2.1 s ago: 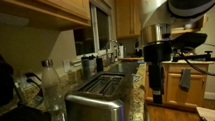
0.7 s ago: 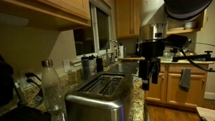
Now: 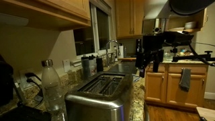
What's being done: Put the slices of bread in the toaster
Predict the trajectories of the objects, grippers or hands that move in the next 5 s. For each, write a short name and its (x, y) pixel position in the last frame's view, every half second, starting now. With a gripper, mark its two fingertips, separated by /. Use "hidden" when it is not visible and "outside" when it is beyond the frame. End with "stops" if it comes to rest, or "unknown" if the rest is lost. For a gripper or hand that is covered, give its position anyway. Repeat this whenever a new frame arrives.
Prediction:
gripper: (154, 72)/(142, 77) (155, 65)/(139, 66) (150, 66)/(133, 65) (144, 72)/(128, 70) (138, 73)/(123, 71) (132, 72)/(118, 70) (128, 75)/(115, 73) (124, 78)/(111, 77) (122, 79)/(109, 77) (122, 80)/(110, 78) (124, 81)/(111, 79)

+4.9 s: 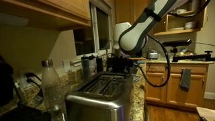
slice of bread: hidden hidden hidden hidden hidden hidden hidden (117, 73) (118, 68) (125, 61) (129, 56)
gripper: (124, 81)/(111, 79) (123, 82)/(114, 81) (120, 82)/(117, 82) (120, 82)/(118, 82) (120, 82)/(118, 82) (119, 80)/(117, 79) (119, 75)/(117, 75) (118, 68)/(116, 68) (119, 64)/(117, 64) (126, 57)/(123, 56) (130, 50)/(127, 50)

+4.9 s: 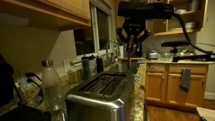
slice of bread: (130, 56) (125, 56) (118, 63) (107, 71) (101, 76) (99, 84) (99, 92) stops
gripper: (130, 51)/(127, 50) (127, 49)/(124, 49) (119, 55)/(116, 54) (109, 62)/(106, 61) (103, 65)/(100, 64) (105, 71)/(102, 69) (111, 75)/(100, 70) (119, 74)/(98, 65) (129, 69)/(107, 61) (141, 62)/(120, 55) (142, 61)/(121, 55)

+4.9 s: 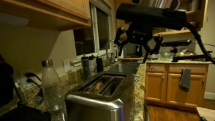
gripper: (142, 61)/(121, 55) (138, 61)/(117, 55) (138, 55)/(119, 50) (142, 52)/(125, 48) (141, 57)/(126, 53) (138, 67)/(124, 63) (136, 72)/(123, 68) (136, 73)/(123, 69) (135, 76)/(122, 72) (134, 79)/(121, 74) (133, 81)/(120, 76)

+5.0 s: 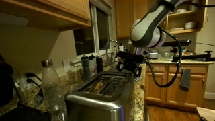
slice of bread: hidden hidden hidden hidden hidden (121, 69) (123, 59) (124, 55) (123, 53) (123, 52) (123, 56)
gripper: (133, 81)/(120, 76) (133, 83)/(121, 79) (129, 85)/(123, 82) (126, 84)/(124, 83) (124, 79)/(122, 79) (123, 67)/(121, 66) (124, 58)/(122, 57) (130, 43)/(128, 42) (129, 38)/(126, 38) (128, 42)/(125, 41) (129, 45)/(125, 44)

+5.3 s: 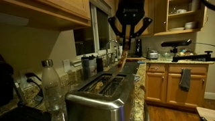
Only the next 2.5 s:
slice of bread: (123, 58) (120, 66) (116, 74) (113, 83) (112, 91) (110, 91)
gripper: (128, 49)/(124, 48) (126, 58)/(122, 58) (120, 65)/(116, 65) (117, 72)/(113, 72) (120, 73)/(109, 72) (123, 69)/(101, 67)

